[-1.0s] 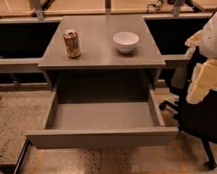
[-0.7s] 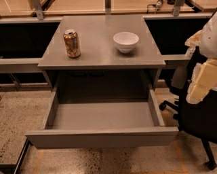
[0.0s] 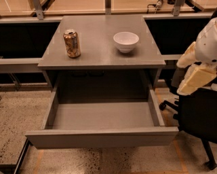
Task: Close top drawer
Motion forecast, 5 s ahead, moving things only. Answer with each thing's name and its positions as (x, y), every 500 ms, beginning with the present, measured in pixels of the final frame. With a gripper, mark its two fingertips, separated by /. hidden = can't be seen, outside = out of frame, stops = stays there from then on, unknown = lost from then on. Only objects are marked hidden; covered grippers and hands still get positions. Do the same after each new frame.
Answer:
grey top drawer: (103, 116) (103, 116) (103, 116) (103, 116) (103, 116) (103, 116) (103, 114) (103, 111) (103, 101) (103, 99) (103, 95)
robot gripper: (178, 65)/(180, 92) (175, 84)/(177, 100) (172, 103)/(174, 107) (169, 107)/(171, 111) (161, 121)/(164, 124) (158, 132)/(160, 135) (155, 134)/(158, 137) (153, 132)/(155, 136) (144, 116)/(146, 120) (143, 110)/(146, 113) (143, 109)/(145, 112)

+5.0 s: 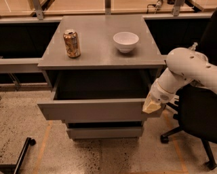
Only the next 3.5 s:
grey top drawer: (103, 95) (103, 95) (103, 91) (103, 87) (103, 85) stops
robot gripper: (143, 109)/(145, 112) (142, 108)/(144, 111) (140, 104)/(142, 108) (137, 99)/(139, 102) (135, 95)/(137, 98) (134, 93)/(136, 96) (134, 92)/(135, 99) (134, 92)/(135, 102)

